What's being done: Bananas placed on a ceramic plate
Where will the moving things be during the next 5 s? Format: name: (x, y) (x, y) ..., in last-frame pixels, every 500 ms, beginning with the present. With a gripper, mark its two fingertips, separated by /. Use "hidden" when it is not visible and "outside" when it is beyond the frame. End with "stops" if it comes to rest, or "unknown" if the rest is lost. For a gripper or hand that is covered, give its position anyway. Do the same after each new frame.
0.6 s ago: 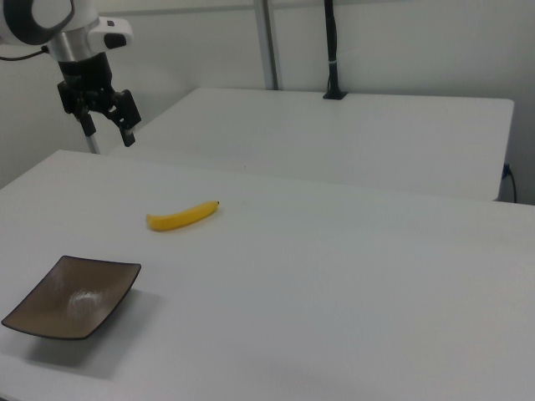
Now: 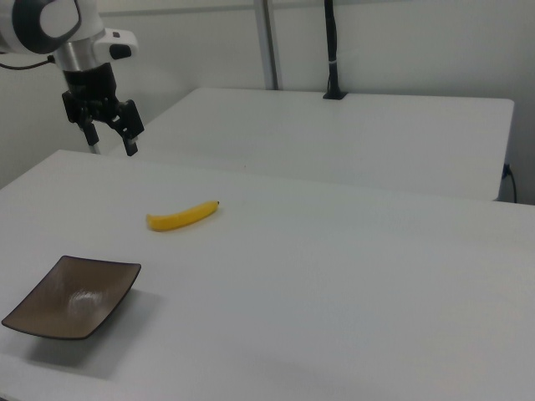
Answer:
yellow banana: (182, 218) (182, 218) (182, 218) (182, 218) (182, 218) (182, 218) (182, 218) (182, 219) (176, 216) (148, 202) (120, 187)
gripper: (133, 154)/(97, 145) (144, 152)/(110, 142) (163, 150)/(143, 134) (178, 175)/(166, 157) (185, 201)/(175, 183) (191, 219)/(181, 201) (194, 223)/(183, 205) (192, 227)/(183, 213) (190, 224)/(186, 219) (186, 203)/(182, 197) (151, 174)/(144, 170)

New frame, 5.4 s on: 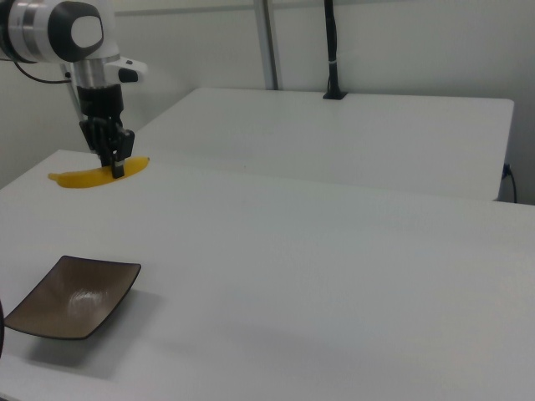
yellow banana: (99, 175) (76, 217) (67, 245) (68, 265) (70, 283) (71, 286) (72, 289) (74, 293) (77, 298) (80, 303) (80, 304)
gripper: (121, 178)/(112, 174) (94, 215)/(84, 211) (88, 261)/(79, 256) (91, 277)/(83, 272) (84, 288)/(77, 283) (86, 293)/(80, 288) (87, 294)/(80, 289) (89, 296)/(80, 289) (94, 299)/(76, 289) (97, 256)/(75, 246) (103, 183)/(81, 173)

